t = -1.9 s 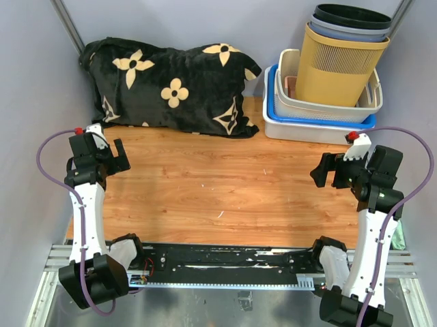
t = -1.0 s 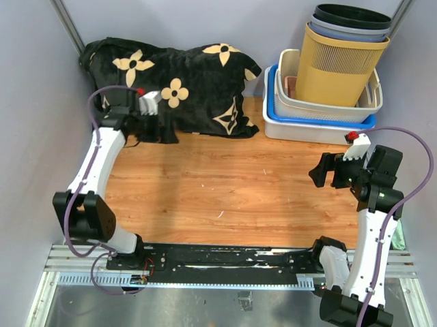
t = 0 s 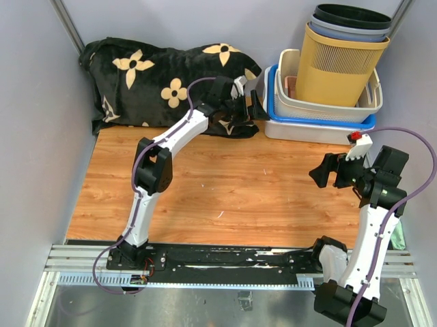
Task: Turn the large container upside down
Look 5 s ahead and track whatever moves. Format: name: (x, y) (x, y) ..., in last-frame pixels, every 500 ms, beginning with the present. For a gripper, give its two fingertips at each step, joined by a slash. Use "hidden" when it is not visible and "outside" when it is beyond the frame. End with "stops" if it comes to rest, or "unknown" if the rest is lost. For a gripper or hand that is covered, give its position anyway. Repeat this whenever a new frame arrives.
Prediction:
black bucket: (339, 53) (339, 54) (338, 55) (332, 67) (318, 95) (311, 112) (308, 120) (309, 123) stops
grey bucket: (338, 59) (337, 60) (336, 61) (330, 73) (316, 103) (309, 120) (306, 127) (307, 129) stops
yellow slotted bin: (338, 69) (337, 71) (336, 72) (330, 84) (314, 115) (307, 135) (304, 140) (304, 142) stops
beige perforated basket: (328, 87) (326, 89) (325, 90) (318, 101) (301, 129) (294, 147) (290, 156) (290, 158) stops
blue tub: (321, 97) (320, 99) (319, 100) (313, 111) (296, 136) (288, 156) (284, 165) stops
white tub: (318, 106) (319, 107) (319, 108) (314, 117) (298, 140) (290, 159) (285, 171) stops
pink tray: (320, 95) (319, 96) (318, 97) (312, 109) (297, 137) (290, 155) (287, 164) (287, 165) stops
robot's left gripper: (254, 124)/(269, 119) (260, 119)/(275, 113) (269, 113)/(272, 111) (259, 139)/(266, 138) (235, 164)/(243, 166) (225, 175)/(233, 179) (221, 178)/(228, 182) (219, 178)/(227, 182) (216, 168)/(228, 182) (204, 138)/(215, 157) (207, 60)/(225, 83)
robot's right gripper: (311, 172)/(334, 169) (310, 173)/(333, 169) (310, 173)/(334, 169) (310, 175)/(334, 169) (320, 165)/(349, 157) (342, 94)/(373, 80) (336, 60)/(350, 35) (321, 83)/(326, 63) (323, 93)/(327, 79) (322, 104)/(328, 86) (323, 97)/(327, 86)

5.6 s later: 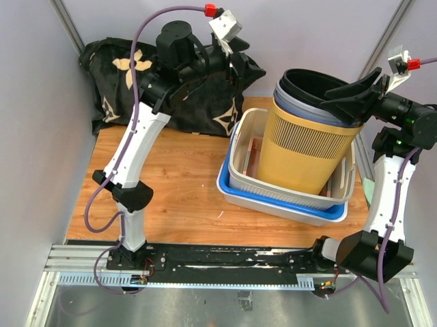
robot's left gripper: (249, 46)/(265, 71) (247, 59)/(255, 87) (242, 79)/(251, 103) (163, 102)/(187, 118) (115, 130)/(144, 137) (108, 134)/(137, 139) (109, 143)/(137, 147) (113, 148)/(140, 153) (118, 149)/(144, 154) (120, 154)/(145, 159) (120, 155)/(145, 160)
robot's right gripper: (321, 104)/(324, 94) (315, 119)/(320, 108) (304, 156)/(309, 141) (355, 92)/(392, 61) outside (345, 84)/(381, 64) (329, 100)/(352, 71) (318, 115)/(339, 83) (313, 112)/(330, 85) (341, 79)/(347, 67) (341, 82)/(346, 69)

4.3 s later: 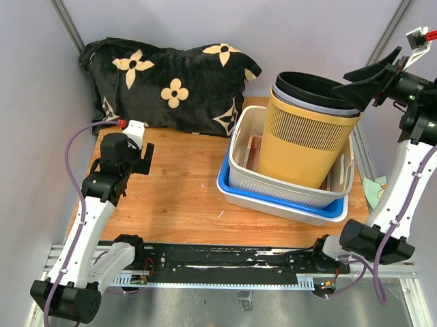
black bucket: (306, 124) (306, 125) (307, 125) (306, 126) (304, 127) (305, 125) (304, 125) (295, 124) (286, 123) (277, 122) (279, 122)
grey bucket: (305, 129) (305, 130) (305, 131) (304, 132) (302, 133) (303, 131) (303, 131) (294, 131) (286, 130) (277, 129) (280, 128)
yellow slotted bin: (304, 141) (304, 142) (304, 143) (303, 144) (301, 145) (301, 143) (301, 143) (293, 143) (285, 142) (277, 142) (279, 141)
robot's left gripper: (119, 153)/(145, 158) (120, 154)/(145, 159) (119, 155)/(145, 160) (119, 155)/(145, 160) (120, 158)/(145, 164) (122, 158)/(147, 164) (111, 111)/(140, 119) (103, 69)/(135, 77) (104, 86)/(135, 93) (107, 87)/(136, 99) (119, 98)/(146, 112)
robot's right gripper: (333, 89)/(343, 75) (343, 78)/(350, 61) (336, 91)/(340, 82) (324, 108)/(328, 96) (320, 115)/(325, 102) (328, 135)/(343, 119) (366, 118)/(407, 116) outside (356, 97)/(388, 98) (324, 109)/(352, 93) (303, 151)/(317, 130)

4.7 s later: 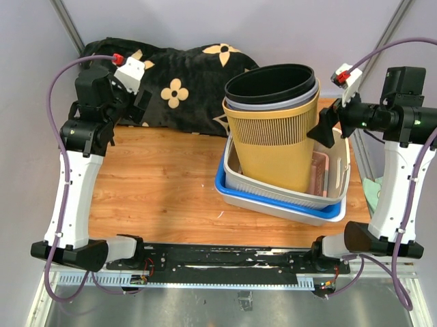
black bucket: (272, 121) (285, 122) (297, 123) (298, 123) (298, 123) (301, 124) (303, 126) (303, 127) (304, 128) (303, 133) (302, 138)
grey bucket: (274, 128) (285, 128) (295, 129) (296, 129) (296, 129) (299, 130) (301, 131) (302, 133) (302, 134) (302, 138) (302, 142)
yellow slotted bin: (274, 141) (284, 141) (294, 140) (295, 140) (295, 140) (297, 142) (299, 143) (300, 144) (301, 145) stops
robot's left gripper: (111, 90)/(140, 103) (137, 107)/(162, 120) (162, 49)/(186, 71) (238, 75)/(248, 100) (252, 47)/(246, 77) (261, 51)/(263, 72) (284, 70)/(288, 98) (281, 89)/(281, 110) (280, 109)/(280, 109) (272, 113)/(272, 113) (269, 172)/(269, 172)
robot's right gripper: (307, 134)/(326, 115) (306, 165)/(323, 142) (304, 211)/(321, 188) (299, 216)/(313, 192) (297, 215)/(310, 190) (296, 214)/(310, 189) (296, 213)/(309, 189) (295, 215)/(309, 190) (295, 218)/(309, 192) (294, 219)/(309, 193) (299, 216)/(316, 192)

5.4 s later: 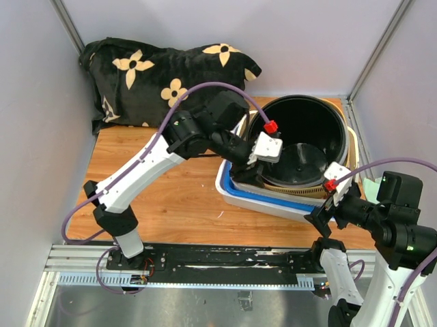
black bucket: (298, 141) (290, 134) (291, 132) (289, 132) (287, 132) (284, 132) (280, 132) (277, 128) (263, 102) (191, 68) (129, 39)
grey bucket: (299, 144) (293, 138) (295, 137) (292, 137) (290, 136) (288, 136) (284, 136) (282, 134) (284, 124) (285, 125) (286, 126)
yellow slotted bin: (300, 148) (294, 144) (295, 144) (293, 143) (292, 143) (290, 142) (287, 143) (285, 142) (285, 136) (286, 138) (288, 140)
robot's left gripper: (269, 173)/(265, 188) (267, 178)/(266, 182) (263, 168)/(260, 185) (259, 163)/(256, 186) (255, 163)/(254, 180) (251, 160)/(250, 176) (253, 169)/(253, 169) (254, 159)/(254, 159) (249, 115)/(249, 115) (193, 64)/(194, 64) (139, 88)/(140, 89)
robot's right gripper: (305, 214)/(324, 189) (299, 220)/(315, 194) (298, 222)/(313, 196) (298, 222)/(313, 196) (298, 222)/(313, 195) (298, 221)/(313, 195) (298, 221)/(313, 195) (298, 222)/(312, 196) (298, 221)/(314, 196) (303, 216)/(320, 191) (309, 203)/(327, 180)

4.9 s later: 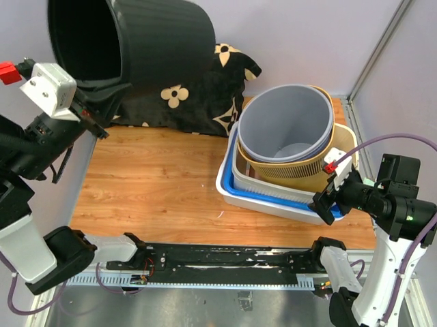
black bucket: (128, 39) (134, 44) (140, 49) (140, 71) (140, 114) (150, 141) (158, 163) (155, 165) (146, 157) (141, 156) (145, 161)
grey bucket: (286, 126) (289, 126) (292, 127) stops
yellow slotted bin: (287, 140) (291, 140) (294, 140) stops
robot's left gripper: (134, 80)/(134, 81) (179, 130)/(179, 131) (149, 92)/(149, 92) (137, 65)/(137, 65) (131, 114)/(131, 114) (95, 130)/(95, 130) (118, 149)/(118, 149) (119, 155)/(119, 154) (102, 153)/(102, 153) (106, 170)/(106, 170) (118, 179)/(104, 165)
robot's right gripper: (309, 204)/(327, 180) (309, 199)/(329, 177) (308, 199)/(327, 178) (307, 197)/(326, 177) (307, 194)/(326, 177) (309, 185)/(329, 171) (309, 186)/(330, 172) (309, 188)/(329, 174) (309, 190)/(330, 176) (311, 187)/(332, 175) (310, 186)/(331, 173)

